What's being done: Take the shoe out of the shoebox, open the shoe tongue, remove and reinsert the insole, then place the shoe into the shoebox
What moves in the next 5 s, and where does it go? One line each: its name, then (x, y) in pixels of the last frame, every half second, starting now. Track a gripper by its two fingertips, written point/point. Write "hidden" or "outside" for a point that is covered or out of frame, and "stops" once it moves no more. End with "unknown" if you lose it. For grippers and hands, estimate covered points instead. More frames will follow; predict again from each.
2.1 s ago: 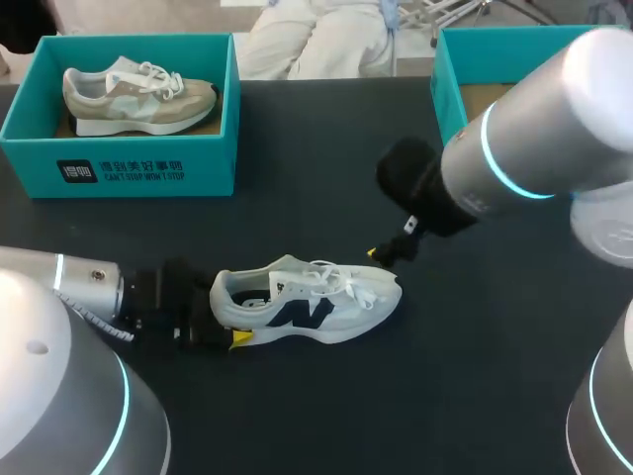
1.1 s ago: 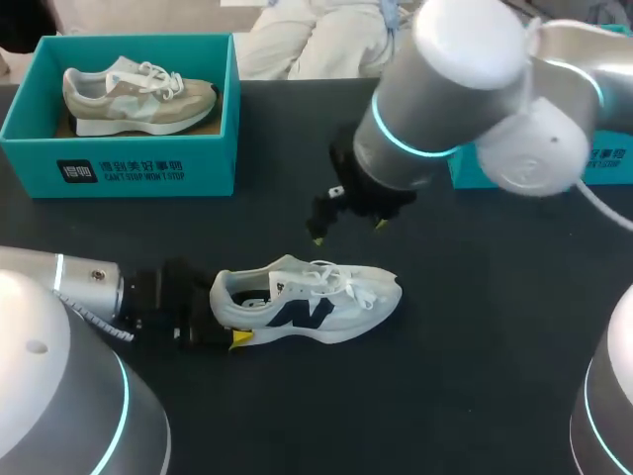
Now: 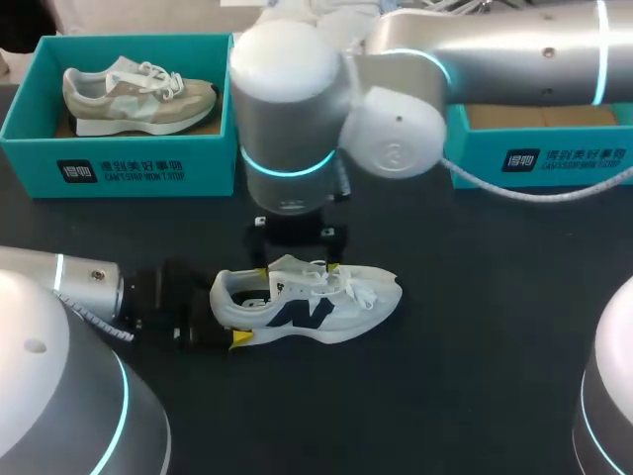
robot's right gripper: (269, 276)/(324, 273) (263, 297)/(317, 289) (288, 301)/(338, 289) (307, 287)/(342, 278) (336, 270)/(337, 269) (359, 263)/(360, 262) (378, 290)/(404, 270) (339, 262)/(380, 227) (270, 249)/(296, 209) (263, 248)/(265, 242) (269, 249)/(269, 249)

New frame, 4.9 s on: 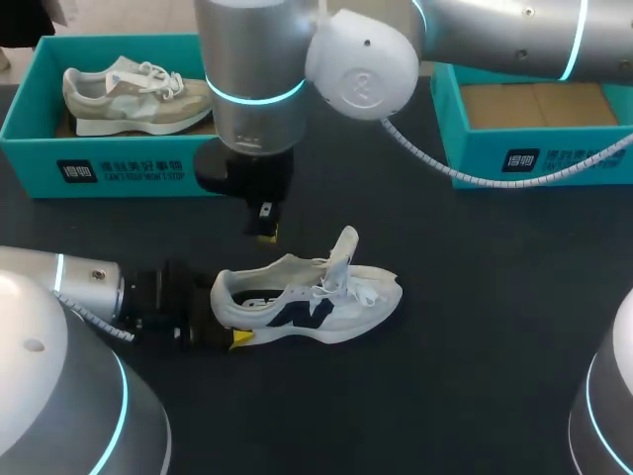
black insole: (305, 309) (305, 309) (305, 309) (305, 309) (304, 308) (303, 301) (299, 293) (285, 285) (276, 284) (271, 277) (260, 261)
robot's right gripper: (269, 244)/(269, 244) (277, 289)/(277, 289) (280, 306)/(282, 293) (279, 313)/(282, 296) (286, 306)/(287, 305) (295, 288)/(295, 288) (292, 270)/(292, 270) (266, 264)/(266, 264) (247, 272)/(251, 261) (251, 276)/(256, 256) (245, 291)/(246, 280)

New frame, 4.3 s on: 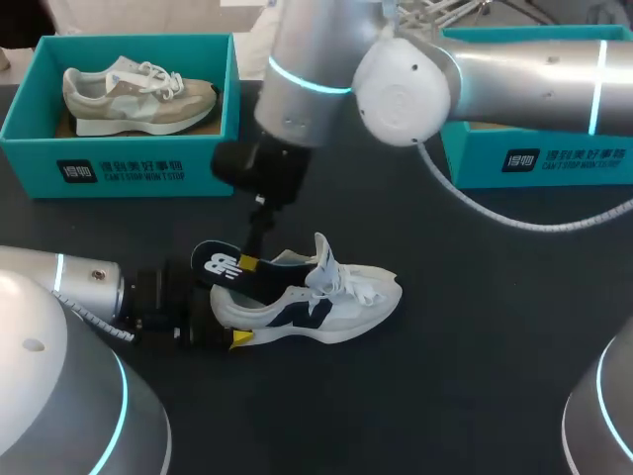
black insole: (276, 284) (265, 268) (254, 251) (242, 235) (253, 212) (264, 190) (275, 168) (293, 172) (309, 176) (323, 180) (336, 184)
robot's right gripper: (247, 271)/(255, 248) (248, 287)/(250, 272) (234, 279)/(235, 278) (204, 218)/(204, 217) (206, 213)/(206, 212) (208, 142)/(209, 142) (248, 124)/(248, 125) (274, 130)/(274, 130) (287, 113)/(287, 114) (308, 111)/(308, 112) (311, 133)/(311, 134)

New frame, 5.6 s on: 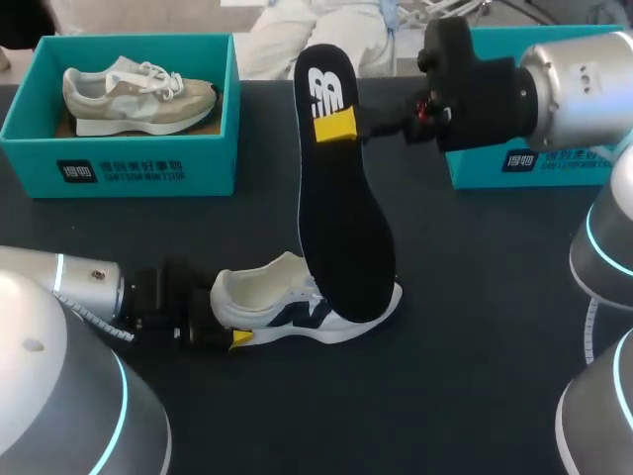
robot's left gripper: (246, 298)/(251, 339) (243, 297)/(248, 339) (239, 291)/(243, 334) (235, 288)/(240, 331) (229, 280)/(235, 322) (230, 277)/(236, 318) (228, 279)/(232, 319) (229, 270)/(227, 313) (243, 262)/(242, 305) (268, 251)/(272, 293) (288, 274)/(291, 293)

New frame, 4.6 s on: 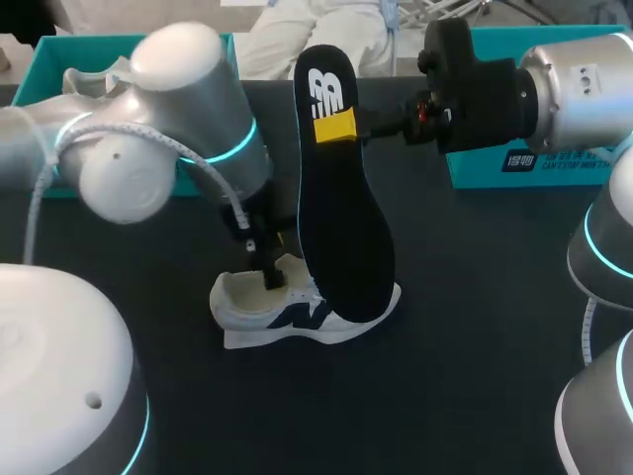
white sneaker with black logo: (306, 303) (301, 297) (297, 291) (291, 277) (286, 263) (287, 251) (306, 262) (310, 286) (313, 300) stops
black insole: (343, 190) (343, 190) (343, 190) (343, 190) (343, 190) (343, 190) (343, 190) (343, 190) (343, 190) (345, 186) (353, 169)
robot's left gripper: (275, 252)/(280, 293) (290, 278)/(293, 295) (288, 280)/(287, 282) (280, 256)/(279, 257) (277, 253)/(275, 253) (295, 251)/(293, 251) (315, 254)/(313, 254) (323, 281)/(321, 281) (329, 293)/(320, 291) (358, 237)/(311, 238) (343, 160)/(288, 172)
robot's right gripper: (315, 138)/(315, 138) (315, 138)/(315, 138) (315, 138)/(315, 138) (315, 138)/(315, 138) (315, 138)/(315, 138) (315, 138)/(315, 139) (315, 138)/(315, 138) (315, 138)/(315, 139) (315, 138)/(315, 138) (315, 138)/(315, 139) (323, 121)/(323, 121)

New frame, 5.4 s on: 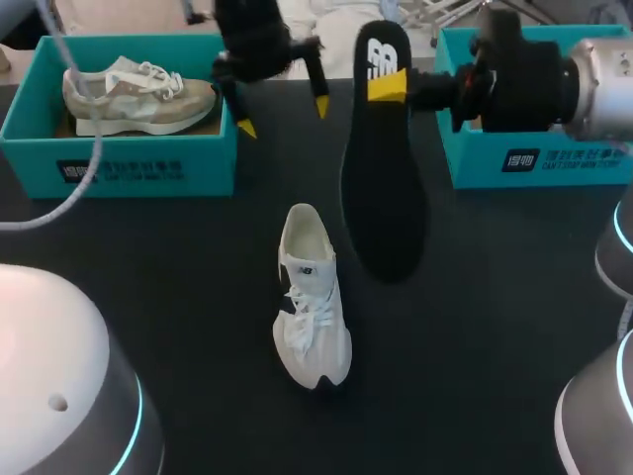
black insole: (384, 159) (382, 167) (361, 169) (361, 166) (349, 155) (339, 154) (312, 151) (300, 150) (290, 139) (240, 138) (230, 139)
robot's left gripper: (315, 119)/(257, 138) (268, 96)/(212, 126) (245, 94)/(200, 134) (241, 92)/(204, 139) (240, 84)/(222, 133) (245, 103)/(246, 150) (284, 123)/(286, 168) (303, 151)/(304, 164) (290, 146)/(291, 149) (244, 143)/(245, 147) (235, 143)/(236, 147)
robot's right gripper: (368, 99)/(368, 100) (368, 111)/(367, 112) (350, 113)/(350, 114) (350, 112)/(350, 114) (345, 99)/(345, 101) (338, 98)/(337, 100) (306, 101)/(306, 102) (293, 100)/(293, 102) (293, 92)/(294, 115) (323, 101)/(326, 149) (335, 102)/(335, 150)

